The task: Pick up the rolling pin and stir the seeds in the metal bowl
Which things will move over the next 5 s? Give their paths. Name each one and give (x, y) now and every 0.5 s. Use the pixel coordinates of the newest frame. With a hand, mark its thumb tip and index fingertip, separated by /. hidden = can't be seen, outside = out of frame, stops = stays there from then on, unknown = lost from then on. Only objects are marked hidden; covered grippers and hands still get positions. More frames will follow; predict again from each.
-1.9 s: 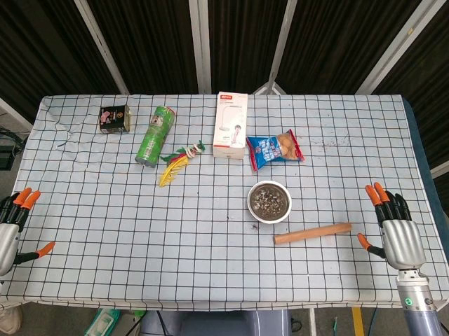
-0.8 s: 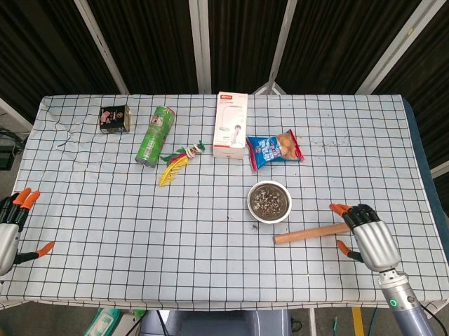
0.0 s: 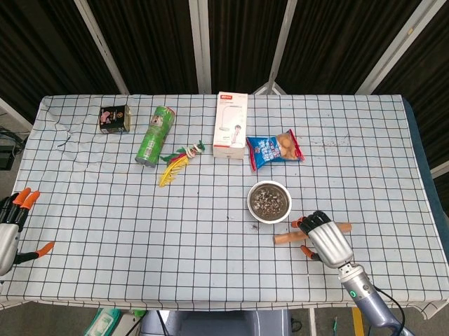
wooden rolling pin: (312, 233) (312, 233) (312, 233) (312, 233) (312, 233) (312, 233) (313, 241) (310, 238) (315, 221) (338, 189) (336, 175)
right robot hand: (302, 246)/(292, 225) (291, 245)/(284, 229) (289, 245)/(283, 230) (281, 245)/(277, 233) (281, 244)/(277, 233) (280, 245)/(278, 234) (278, 247)/(276, 237) (277, 244)/(275, 235) (289, 221)/(289, 209) (331, 181)/(335, 170) (339, 164)/(346, 152)

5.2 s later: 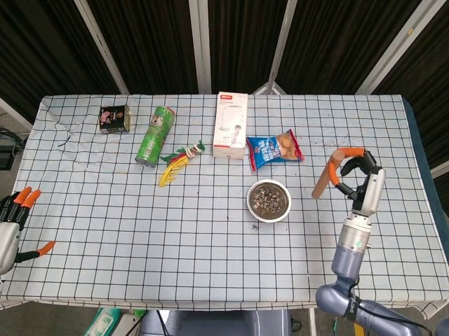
wooden rolling pin: (328, 174) (295, 171) (276, 177) (272, 181) (272, 186) (272, 186) (274, 184) (275, 185) (284, 172) (341, 181) (368, 206)
right robot hand: (331, 163)/(339, 151) (299, 162)/(305, 149) (277, 166)/(283, 153) (272, 171)/(278, 159) (271, 176)/(277, 164) (270, 176)/(276, 165) (272, 174)/(278, 163) (274, 176)/(280, 163) (283, 165)/(290, 150) (334, 174)/(339, 161) (353, 197)/(357, 185)

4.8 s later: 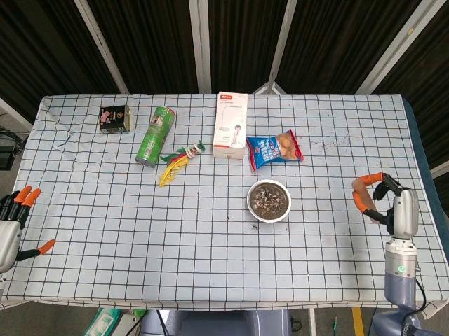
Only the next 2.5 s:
wooden rolling pin: (366, 202) (370, 213) (362, 225) (352, 238) (345, 245) (345, 245)
right robot hand: (354, 193)/(358, 181) (352, 204)/(354, 192) (337, 216)/(339, 204) (333, 226)/(324, 210) (340, 230)/(333, 200) (354, 227)/(360, 179)

